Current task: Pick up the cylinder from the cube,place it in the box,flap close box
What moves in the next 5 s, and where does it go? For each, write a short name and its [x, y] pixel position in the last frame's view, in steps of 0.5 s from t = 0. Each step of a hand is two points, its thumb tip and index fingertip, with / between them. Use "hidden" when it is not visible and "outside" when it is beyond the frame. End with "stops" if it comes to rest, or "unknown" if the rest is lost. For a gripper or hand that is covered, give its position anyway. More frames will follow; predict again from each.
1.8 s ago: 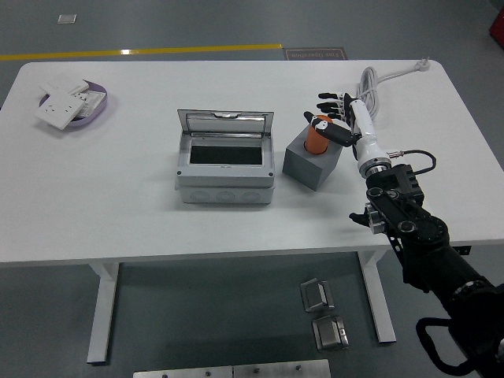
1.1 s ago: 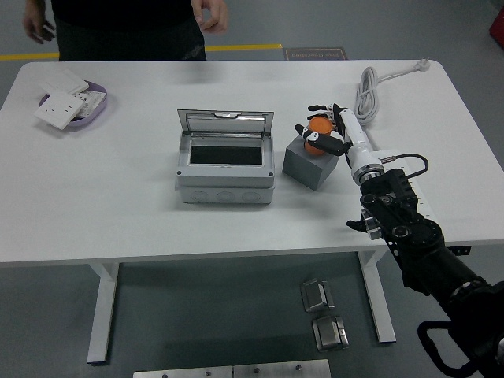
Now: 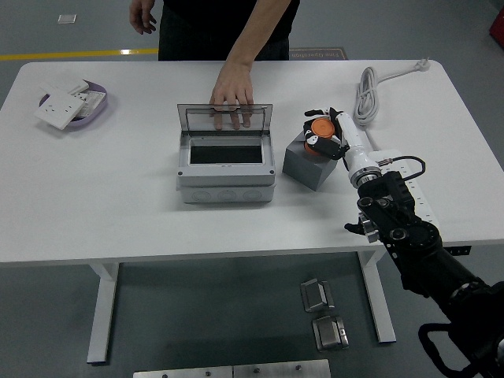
orange cylinder: [319, 136] [319, 136] [318, 132] [303, 113] [267, 107] [249, 117] [264, 126] [271, 119] [280, 115] [259, 136] [255, 141]
gray box with transparent flap: [226, 156] [228, 151] [231, 150] [233, 147] [233, 143] [233, 140] [234, 143] [237, 150] stops
white and black robot hand: [306, 128]/[304, 114] [306, 127]/[303, 114] [305, 122]/[301, 110] [289, 108]/[283, 93] [251, 109]/[243, 96] [231, 124]/[223, 115] [244, 133]/[239, 125] [252, 128]/[246, 120] [261, 124]/[255, 117] [239, 145]/[233, 137] [233, 149]/[226, 140]
human hand on the left: [150, 29]/[148, 33] [177, 58]/[174, 75] [198, 88]/[183, 119] [205, 95]/[184, 133] [203, 89]/[188, 119] [195, 82]/[183, 106] [177, 73]/[167, 95] [167, 68]/[161, 83] stops
human hand on the right: [212, 109]/[219, 129] [214, 102]/[218, 123] [215, 99]/[219, 120] [219, 96]/[222, 116] [220, 91]/[223, 113] [221, 89]/[224, 112] [222, 93]/[225, 115] [222, 96]/[227, 124] stops

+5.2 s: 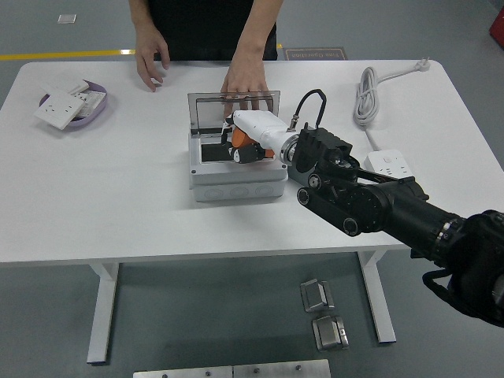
orange cylinder: [253, 143] [250, 146] [220, 158] stops
white and black robot hand: [230, 150]/[223, 142] [229, 153]/[218, 124] [198, 160]/[193, 124] [189, 109]/[187, 72] [235, 102]/[240, 69] [229, 117]/[233, 85] [202, 143]/[201, 108] [216, 142]/[216, 107] [233, 145]/[232, 109] [239, 153]/[235, 116] [238, 165]/[234, 128]
human hand on the left: [167, 68]/[161, 82] [167, 68]/[161, 82] [166, 68]/[162, 81] [166, 68]/[162, 81] [166, 68]/[162, 81] [166, 68]/[162, 81] [168, 65]/[163, 79] [169, 65]/[164, 77] [169, 63]/[163, 76] [169, 62]/[163, 75] [155, 55]/[151, 68]

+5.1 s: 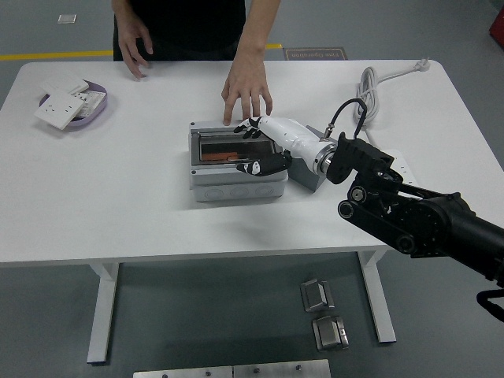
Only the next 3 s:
white and black robot hand: [237, 167]/[234, 131] [275, 117]/[277, 76] [331, 84]/[346, 46] [394, 102]/[416, 74] [416, 92]/[440, 65] [430, 83]/[457, 56] [428, 85]/[454, 59]
human hand on the left: [151, 54]/[148, 66] [29, 54]/[16, 56] outside outside outside outside outside

